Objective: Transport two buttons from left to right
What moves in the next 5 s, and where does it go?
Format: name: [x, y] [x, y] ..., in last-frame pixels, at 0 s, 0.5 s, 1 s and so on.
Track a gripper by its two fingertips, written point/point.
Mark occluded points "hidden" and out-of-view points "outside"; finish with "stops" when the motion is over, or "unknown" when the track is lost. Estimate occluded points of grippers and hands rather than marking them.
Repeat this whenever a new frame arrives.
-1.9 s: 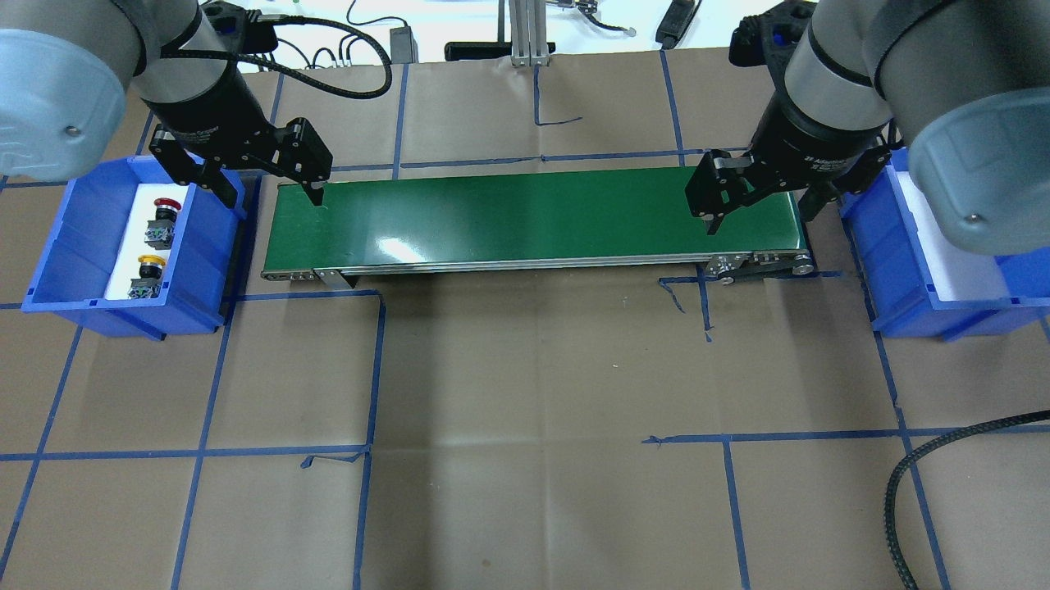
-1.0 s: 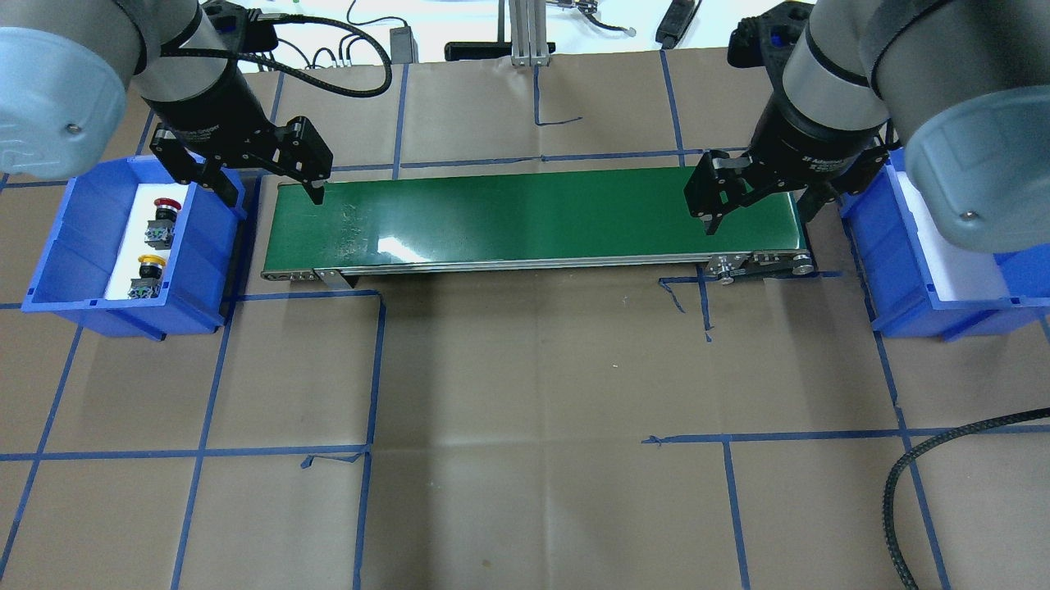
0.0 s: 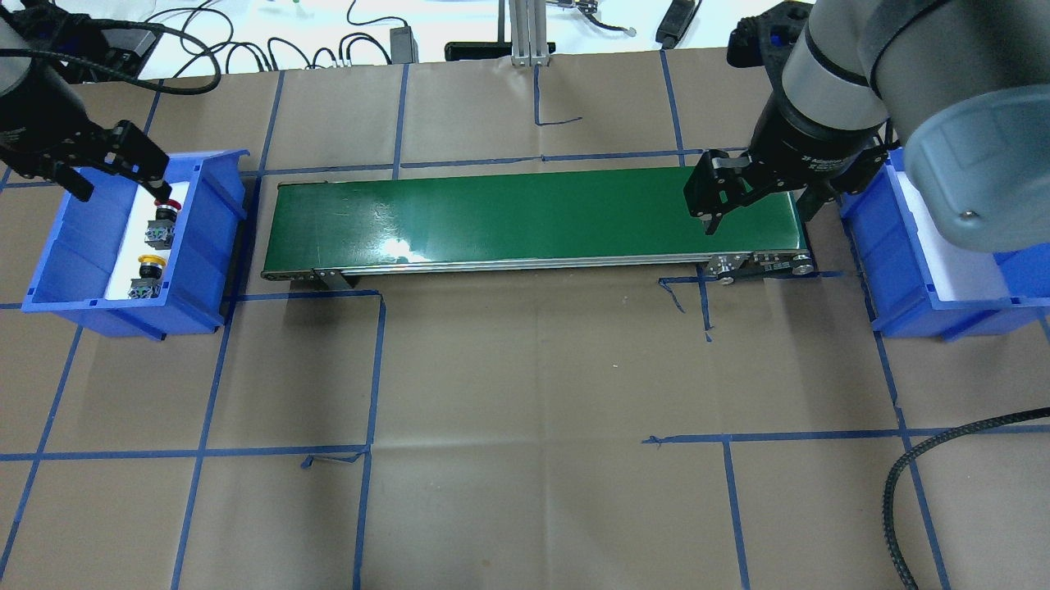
yellow-capped push button: [148, 275] [148, 275] [148, 275] [148, 275] [148, 275] [146, 275] [136, 266] [106, 240] [66, 209] [126, 180] [241, 159]
robot's left gripper: [93, 196]/[166, 196] [18, 219]/[85, 218] [42, 234]/[104, 233] [78, 256]/[137, 255] [115, 282]/[170, 283] [123, 291]/[176, 291] [134, 285]/[160, 284] [99, 252]/[125, 252] [44, 217]/[73, 216] [85, 189]/[114, 188] [227, 167]/[257, 165]

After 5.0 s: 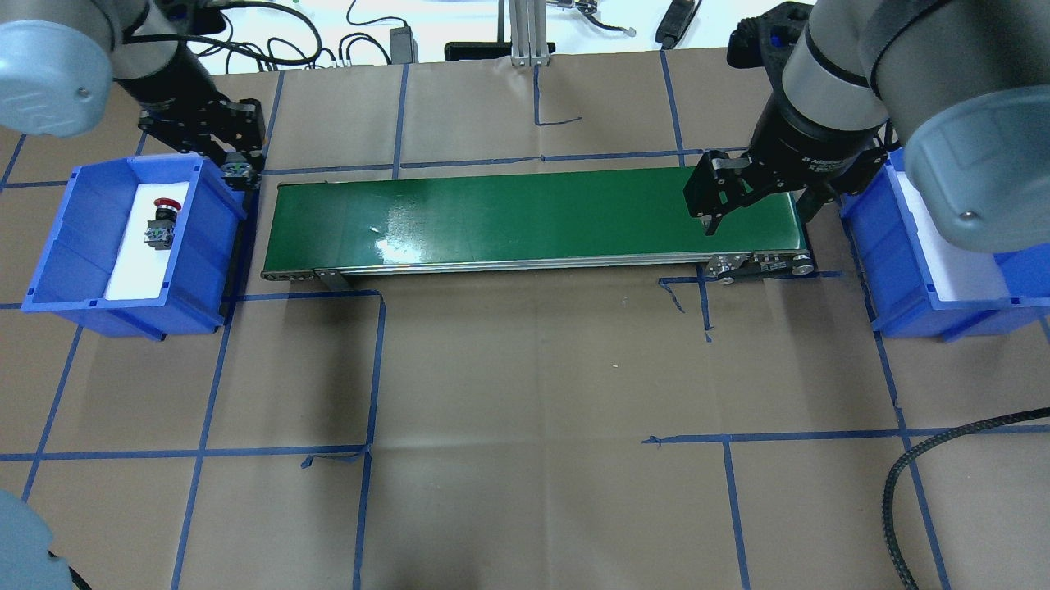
yellow-capped push button: [241, 159] [313, 190] [336, 213] [350, 223] [366, 222] [380, 220] [396, 219] [412, 218] [428, 216] [443, 215] [458, 214]
robot's left gripper: [227, 167]/[257, 165] [307, 197]/[334, 196] [325, 218]/[350, 218] [300, 197]/[353, 196] [257, 149]/[323, 146] [200, 130]/[268, 125] [101, 148]/[166, 147] [76, 172]/[135, 173] [99, 189]/[153, 190] [130, 210]/[180, 210] [141, 222]/[190, 222]

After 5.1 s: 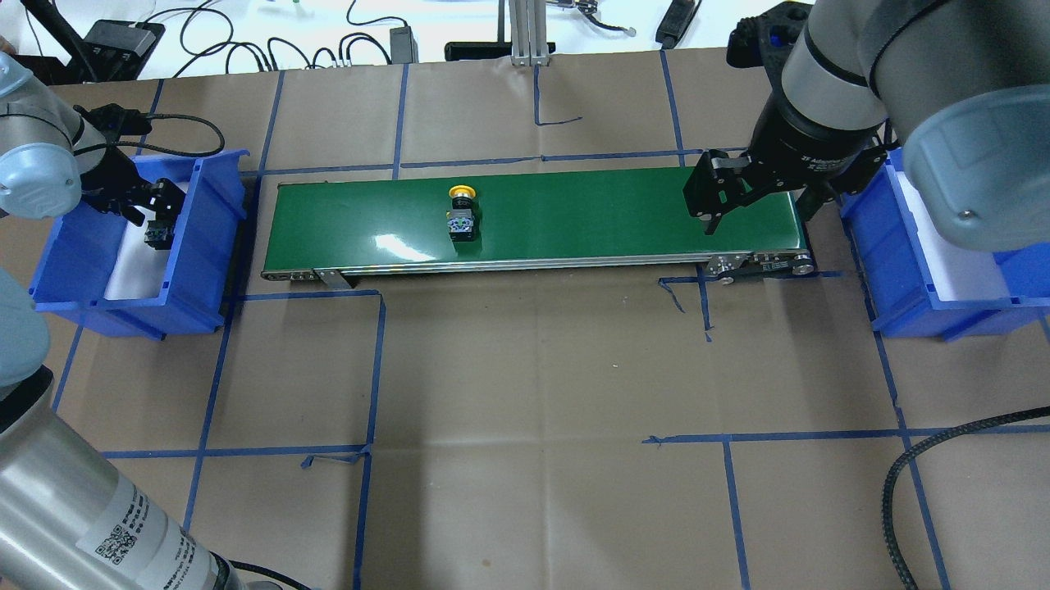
yellow-capped push button: [463, 213] [478, 213] [494, 211] [508, 211] [523, 211] [538, 210] [554, 210] [570, 209] [586, 208] [601, 208] [616, 206]
red-capped push button: [162, 223] [160, 221] [146, 205] [126, 192] [127, 181] [196, 181] [265, 193] [292, 207] [318, 221] [335, 224] [350, 223]
robot's left gripper: [141, 222]/[190, 222] [156, 223]/[180, 222] [138, 205]/[160, 204] [103, 184]/[128, 184] [112, 179]/[138, 178] [185, 172]/[212, 170] [263, 196]/[289, 194] [296, 215]/[320, 213] [286, 208]/[326, 204] [265, 185]/[327, 178] [256, 194]/[328, 188]

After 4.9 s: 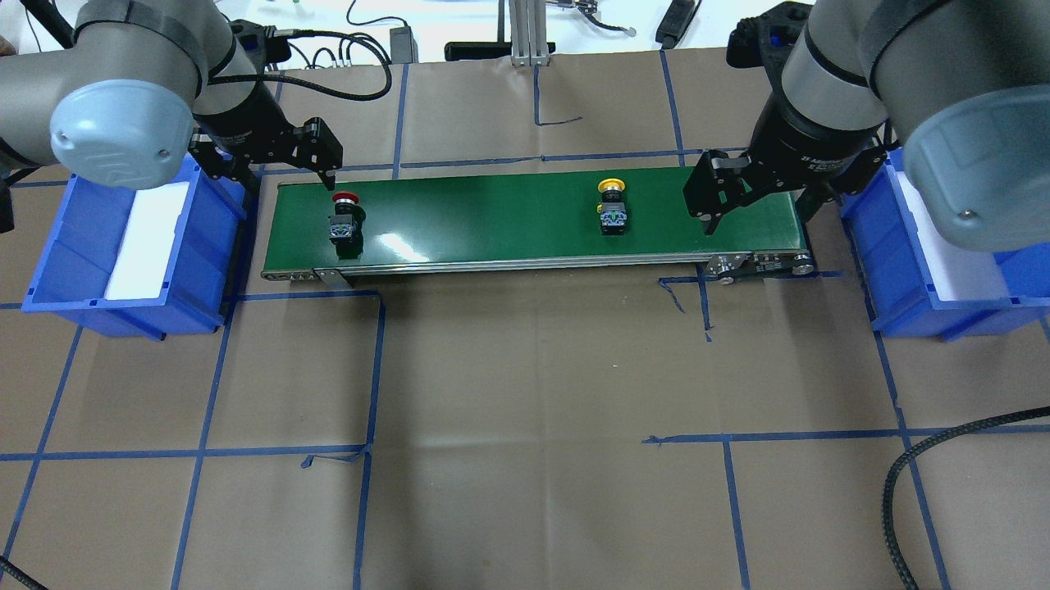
yellow-capped push button: [612, 206] [626, 206] [643, 206] [659, 205] [674, 205] [691, 203] [711, 197] [758, 174] [896, 152] [987, 177] [989, 228]
red-capped push button: [346, 223] [361, 223] [376, 222] [391, 221] [405, 220] [420, 218] [436, 218] [452, 216] [467, 215] [482, 215] [497, 213]
robot's left gripper: [260, 190]/[329, 183] [248, 203]/[324, 197] [234, 205]/[313, 199] stops
robot's right gripper: [708, 226]/[795, 215] [706, 226]/[793, 215] [693, 204]/[772, 195] [675, 170]/[744, 162] [665, 187]/[727, 181] [668, 196]/[727, 192] [685, 207]/[723, 204] [735, 173]/[763, 173] [873, 138]/[904, 138] [976, 180]/[1004, 176] [974, 233]/[998, 228]

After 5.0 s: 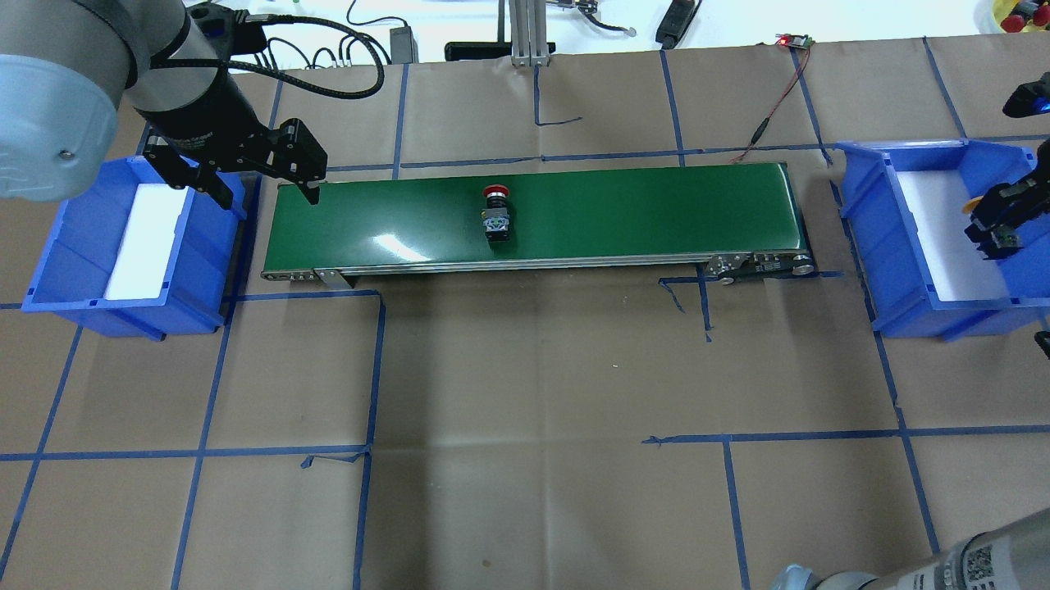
yellow-capped push button: [989, 228] [968, 265] [955, 274] stops
red-capped push button: [497, 213] [511, 212] [526, 211] [541, 210] [557, 210] [572, 210] [587, 210] [603, 209] [619, 208] [632, 206] [646, 206]
robot's right gripper: [974, 233]/[998, 228] [953, 271]/[976, 266] [934, 289]/[960, 284] [937, 270]/[991, 261] [960, 206]/[1022, 197] [901, 124]/[973, 122] [770, 103]/[848, 111] [692, 132]/[768, 141] [686, 145]/[761, 154] [674, 160]/[742, 169] [659, 179]/[721, 188]

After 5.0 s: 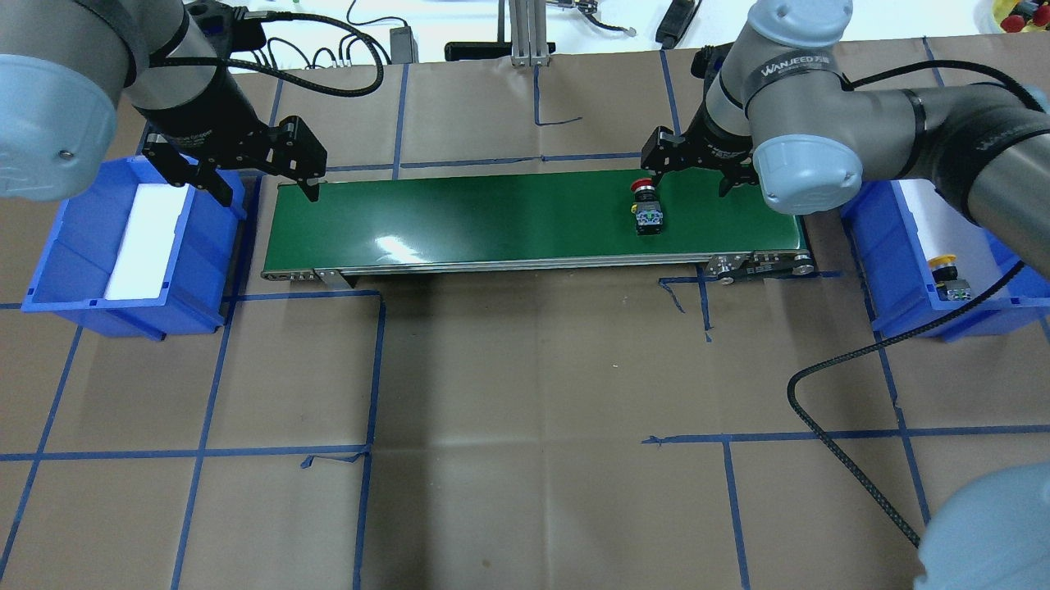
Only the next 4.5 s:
red-capped push button: [646, 206] [661, 205] [676, 205] [728, 176] [870, 129] [928, 132] [946, 156] [947, 180] [933, 198] [928, 207]
robot's right gripper: [659, 179]/[721, 188] [645, 192]/[702, 203] [647, 207]/[697, 215] [704, 190]/[733, 191] [840, 129]/[873, 128] [983, 140]/[1015, 137] [964, 166]/[991, 163] [932, 190]/[958, 187] [917, 207]/[942, 205] [911, 215]/[937, 213]

